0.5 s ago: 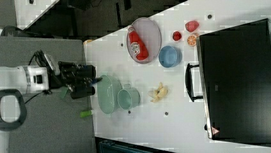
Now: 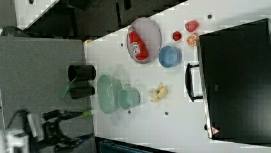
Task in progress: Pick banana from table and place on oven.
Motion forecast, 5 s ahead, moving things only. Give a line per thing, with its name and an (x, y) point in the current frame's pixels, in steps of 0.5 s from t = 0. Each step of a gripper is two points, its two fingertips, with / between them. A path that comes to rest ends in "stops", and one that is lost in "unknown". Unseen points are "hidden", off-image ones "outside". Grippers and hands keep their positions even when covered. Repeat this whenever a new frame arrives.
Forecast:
peeled toy banana: (159, 93) (159, 93) (159, 93) (159, 93) (159, 93) (158, 90) (149, 86) (128, 83) (118, 74) (148, 76) (215, 88)
black robot gripper: (83, 114)/(93, 135) (106, 102)/(115, 120) (128, 90)/(137, 105) (143, 84)/(153, 98) (150, 86)/(159, 99) (153, 88)/(160, 97) (145, 88)/(151, 94) (123, 85)/(130, 91) (111, 77)/(119, 85) (139, 79)/(146, 88) (204, 90)/(209, 102)

